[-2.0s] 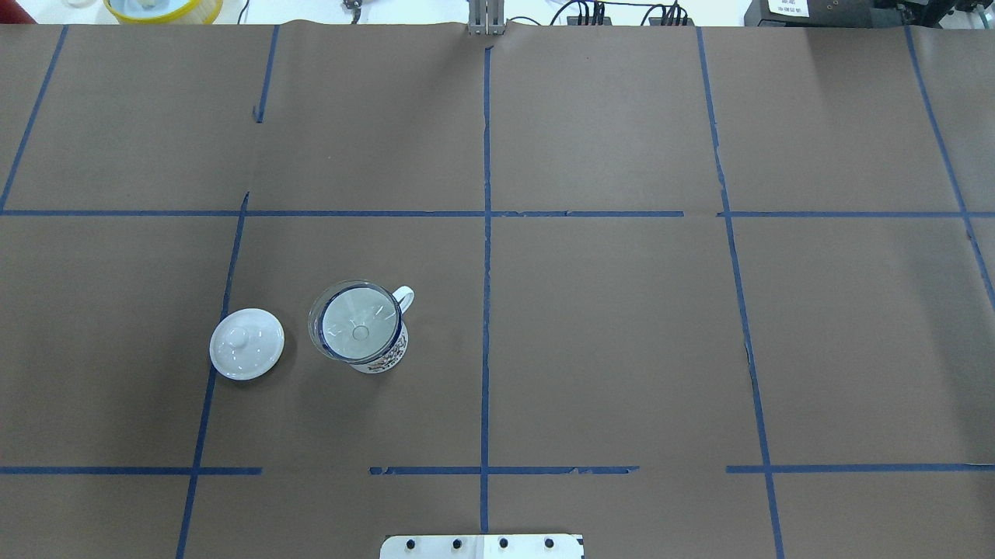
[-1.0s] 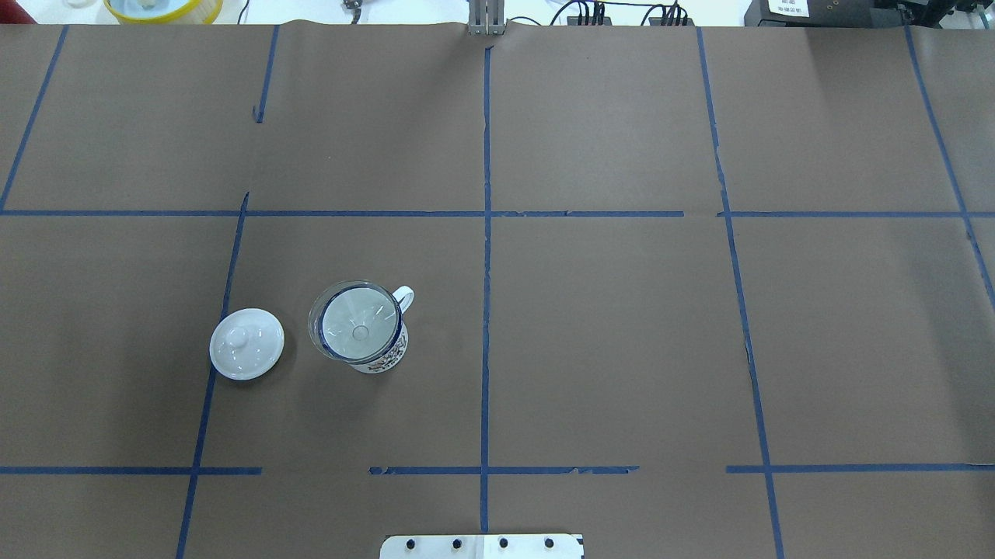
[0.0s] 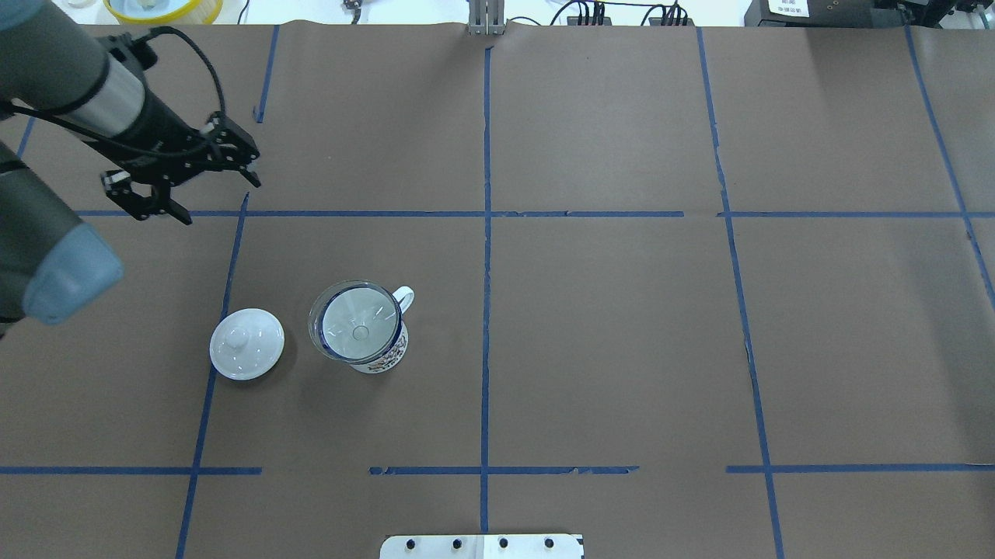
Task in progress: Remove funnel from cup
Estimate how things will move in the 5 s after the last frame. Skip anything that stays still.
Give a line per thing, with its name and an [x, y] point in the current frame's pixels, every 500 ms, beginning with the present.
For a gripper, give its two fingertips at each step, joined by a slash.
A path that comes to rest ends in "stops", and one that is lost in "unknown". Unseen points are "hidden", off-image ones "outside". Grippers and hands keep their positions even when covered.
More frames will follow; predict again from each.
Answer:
clear glass funnel: [356, 321] [356, 321] [356, 321] [356, 321] [358, 318] [360, 315] [340, 256] [314, 153] [318, 90] [313, 89] [321, 99]
robot's left gripper: [191, 219]/[255, 186] [306, 296]/[366, 260] [348, 301]/[398, 270] [359, 315]/[403, 289] [373, 313]/[392, 302] [391, 303]/[392, 302] [374, 238]/[376, 236] [343, 113]/[345, 111] [332, 51]/[333, 49] [319, 59]/[320, 57] [331, 80]/[333, 75]

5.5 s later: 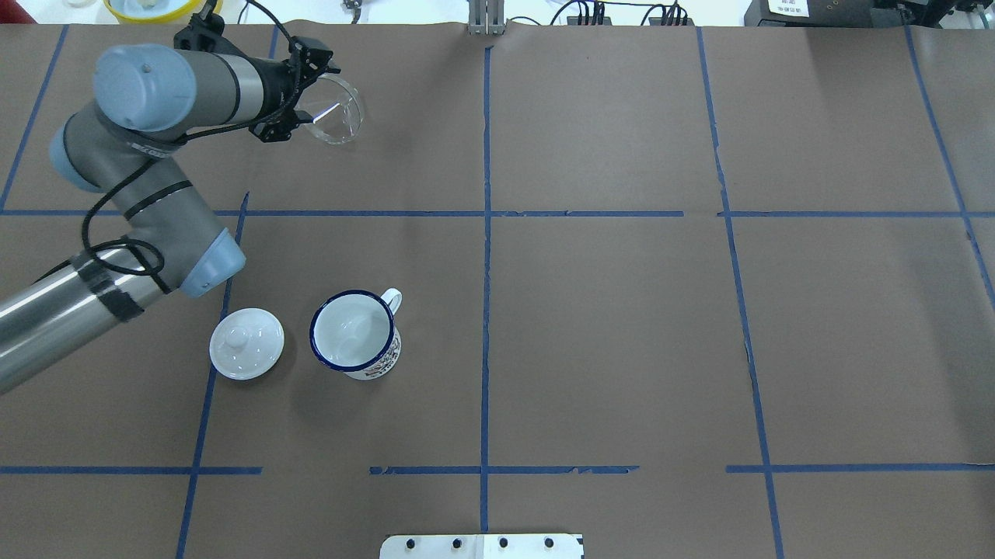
white lid with knob: [247, 343] [247, 343] [247, 343] [247, 343] [247, 343] [247, 343] [247, 343] [247, 343] [248, 341] [250, 327] [256, 255]
robot's left gripper: [310, 115]/[333, 73] [230, 177]/[277, 142] [210, 293]/[262, 263] [220, 365]/[271, 338] [218, 370]/[266, 344] [217, 363]/[262, 341] [214, 354]/[256, 334] [213, 344]/[251, 326] [229, 337]/[250, 327] [228, 323]/[249, 312] [230, 243]/[251, 229]

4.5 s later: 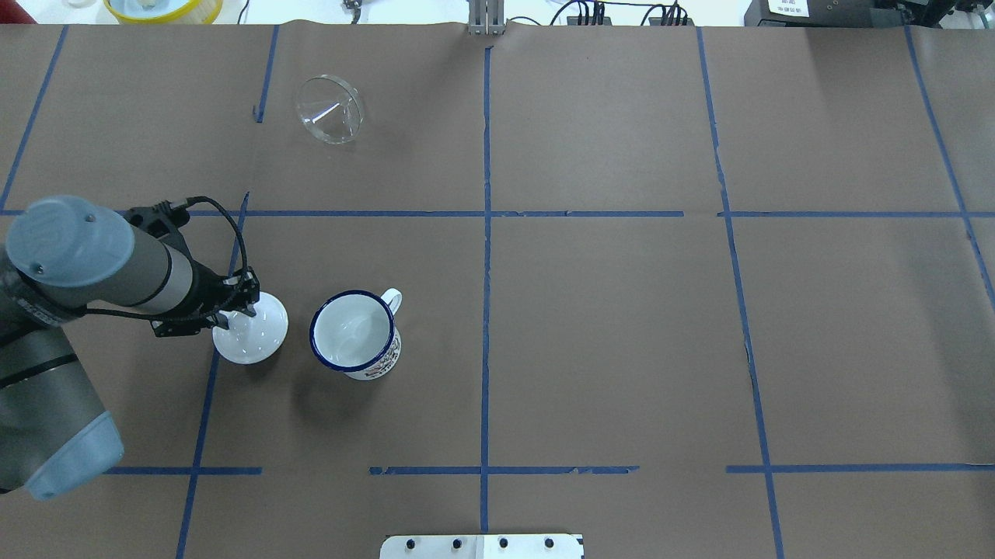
white lid with knob: [250, 328] [255, 255] [306, 267] [340, 290] [350, 311] [350, 319] [351, 328] stops
robot's left gripper: [228, 324]/[249, 313] [229, 244]/[251, 230] [283, 261]/[304, 246] [322, 284]/[342, 269] [330, 306]/[350, 291] [328, 313]/[348, 298] [332, 324]/[352, 308] [331, 328]/[352, 311] [314, 325]/[356, 292] [231, 240]/[287, 212] [42, 152]/[122, 139]

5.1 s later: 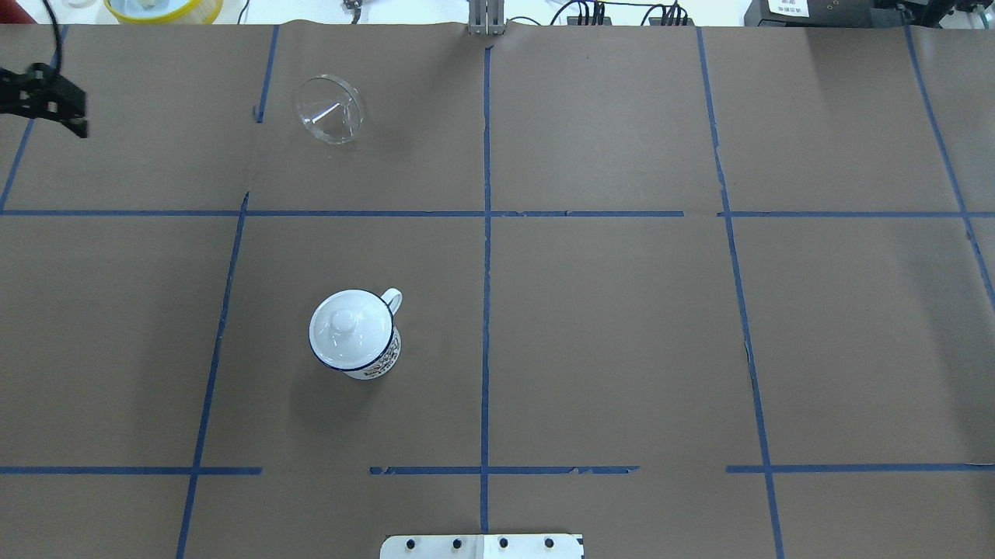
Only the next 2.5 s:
robot's left gripper: [5, 144]/[88, 135] outside outside outside outside outside

